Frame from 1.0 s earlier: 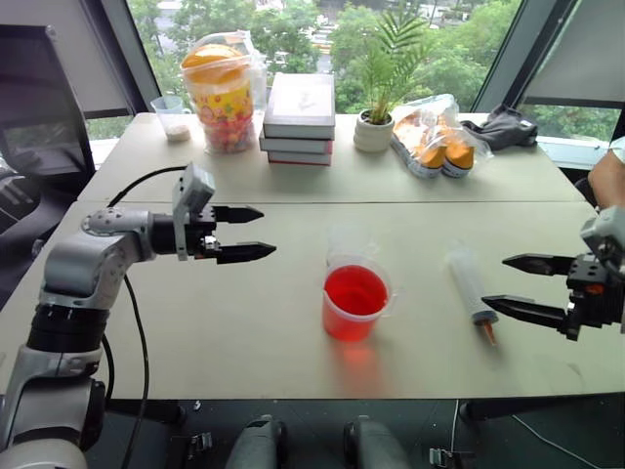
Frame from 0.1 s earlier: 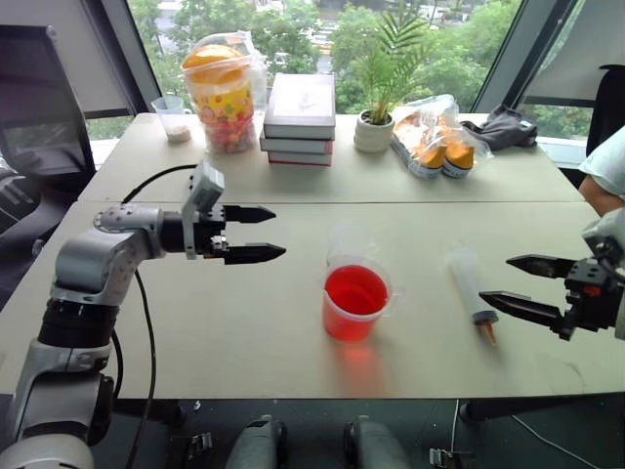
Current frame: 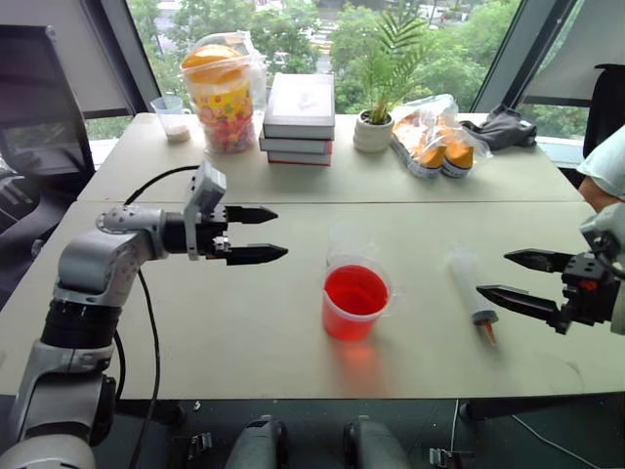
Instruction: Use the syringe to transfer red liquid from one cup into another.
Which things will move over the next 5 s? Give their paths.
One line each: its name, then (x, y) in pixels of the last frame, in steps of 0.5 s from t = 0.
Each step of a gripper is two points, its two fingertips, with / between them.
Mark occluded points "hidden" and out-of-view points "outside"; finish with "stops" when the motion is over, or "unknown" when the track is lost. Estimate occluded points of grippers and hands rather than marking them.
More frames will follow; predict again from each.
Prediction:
large clear plastic syringe: (472, 288) (472, 288) (472, 288) (477, 283) (454, 124) (384, 207) (366, 232) (367, 235) (370, 234) (371, 232) (370, 229)
left gripper: (288, 251)/(278, 216) (296, 250)/(286, 215) (300, 254)/(287, 219) (301, 253)/(286, 219) (302, 234)/(288, 198) (321, 216)/(316, 177) (357, 210)/(356, 173) (379, 199)/(377, 179) (383, 194)/(381, 185) (385, 184)/(384, 178) (387, 174)/(385, 168)
right gripper: (476, 288)/(503, 256) (454, 270)/(466, 261) (440, 278)/(446, 271) (451, 277)/(463, 259) (433, 110)/(460, 106) (359, 211)/(389, 194) (344, 236)/(372, 218) (344, 240)/(373, 223) stops

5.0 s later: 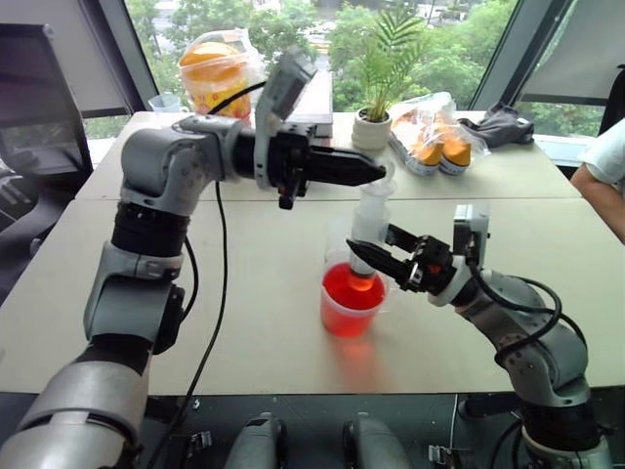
large clear plastic syringe: (370, 229) (363, 218) (375, 132) (355, 169) (351, 182) (348, 186) (350, 190) (350, 193) (353, 183) (362, 154) (453, 188)
left gripper: (387, 174)/(385, 168) (348, 203)/(347, 169) (316, 167)/(308, 139) (342, 147)/(330, 118) (366, 127)/(352, 107) (362, 126)/(359, 121) (363, 135)/(361, 130) (364, 143)/(361, 138) (348, 150)/(332, 126) (317, 191)/(304, 158) (304, 226)/(296, 191)
right gripper: (346, 240)/(374, 224) (338, 232)/(367, 213) (346, 150)/(378, 133) (334, 181)/(358, 166) (331, 192)/(354, 177) (329, 197)/(352, 180) (330, 198)/(354, 182) (332, 197)/(355, 181) (333, 186)/(357, 171) (341, 156)/(368, 142) (430, 184)/(445, 178)

